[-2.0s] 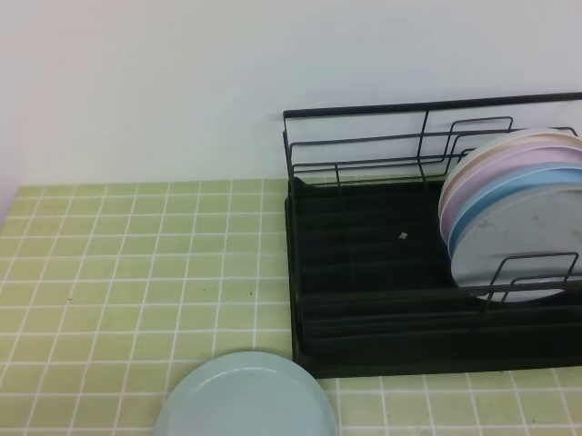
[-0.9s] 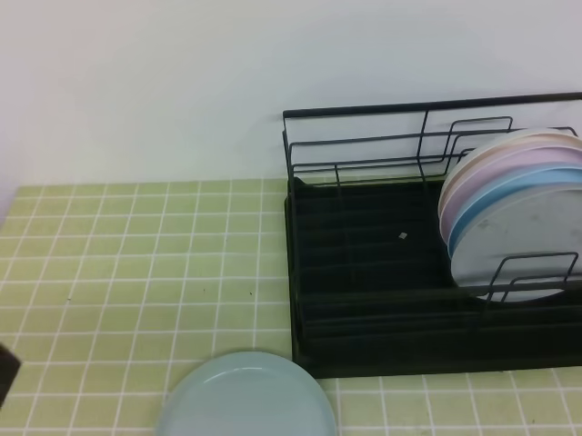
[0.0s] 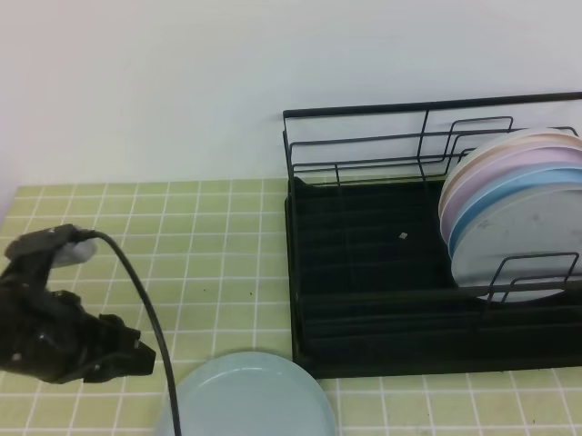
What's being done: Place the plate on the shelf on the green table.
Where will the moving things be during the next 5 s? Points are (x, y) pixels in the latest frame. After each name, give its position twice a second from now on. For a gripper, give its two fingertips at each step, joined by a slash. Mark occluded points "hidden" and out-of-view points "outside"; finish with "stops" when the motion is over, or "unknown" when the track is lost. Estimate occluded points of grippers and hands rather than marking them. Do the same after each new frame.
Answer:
pale green plate: (246, 432) (246, 432) (246, 432) (245, 431) (243, 425) (226, 326) (291, 265) (371, 273) (428, 267) (483, 211) (532, 211)
left gripper: (152, 368)/(151, 352) (183, 402)/(180, 365) (184, 406)/(189, 374) (182, 408)/(189, 374) (174, 397)/(182, 357) (138, 290)/(137, 268) (184, 225)/(183, 211) (252, 233)/(254, 216) (302, 242)/(304, 225) (358, 250)/(362, 228) (358, 252)/(363, 230)
right gripper: outside outside outside outside outside outside (525, 300)/(538, 282) (506, 273)/(520, 257) (518, 256)/(528, 245) (559, 193)/(566, 188) outside

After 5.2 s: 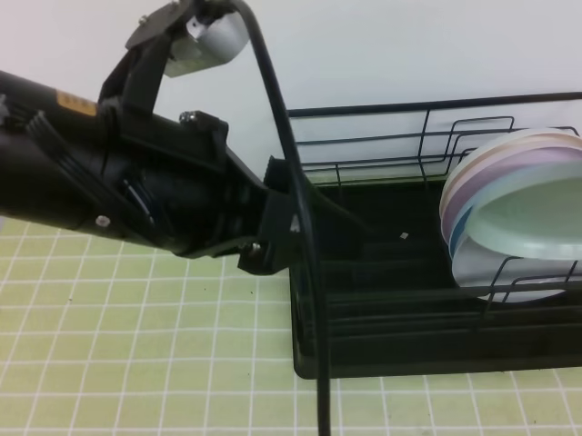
pale green plate: (551, 211) (541, 214) (537, 223) (541, 270) (539, 271) (537, 271) (535, 267) stops
left gripper: (358, 253)/(363, 231) (358, 258)/(362, 235) (355, 271)/(360, 248) (357, 275)/(361, 251) (361, 280)/(366, 254) (366, 284)/(371, 258) (335, 292)/(341, 270) (267, 245)/(272, 225) (152, 314)/(155, 293) (120, 409)/(116, 390) (74, 398)/(71, 382)

